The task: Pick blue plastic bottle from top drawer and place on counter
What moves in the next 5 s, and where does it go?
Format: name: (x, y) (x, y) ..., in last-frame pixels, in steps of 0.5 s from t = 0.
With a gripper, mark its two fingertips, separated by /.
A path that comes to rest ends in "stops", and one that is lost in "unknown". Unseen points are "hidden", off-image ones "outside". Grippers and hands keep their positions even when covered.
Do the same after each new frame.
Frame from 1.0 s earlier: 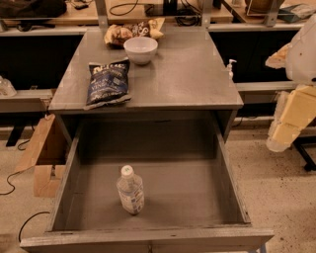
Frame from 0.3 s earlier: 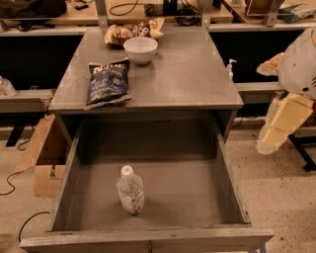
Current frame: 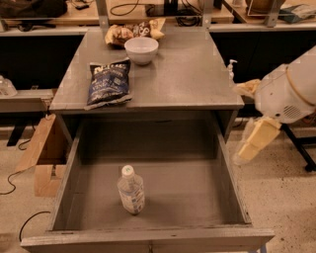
clear plastic bottle with blue label: (132, 192) (132, 192) (131, 192) (131, 192) (130, 192) (130, 192) (130, 192) (130, 190) (129, 185) (138, 146) (142, 103)
robot gripper: (238, 161)/(235, 88) (206, 173)/(205, 107) (192, 182)/(189, 116) (186, 186)/(182, 121) (164, 196)/(161, 137) (149, 205)/(146, 148) (134, 215)/(131, 160) (121, 211)/(121, 168) (116, 197)/(117, 171) (121, 157)/(124, 133) (121, 113)/(125, 90)

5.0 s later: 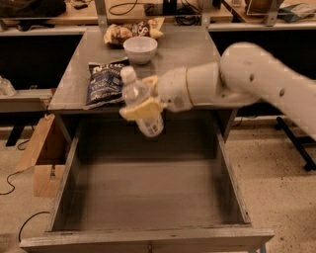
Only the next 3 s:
clear plastic bottle with blue label: (142, 103) (151, 68) (171, 42) (184, 49) (195, 63) stops
robot gripper: (121, 113)/(125, 90) (130, 76)/(134, 56) (151, 48)/(153, 31) (165, 51)/(175, 35) (178, 60)/(191, 47) stops

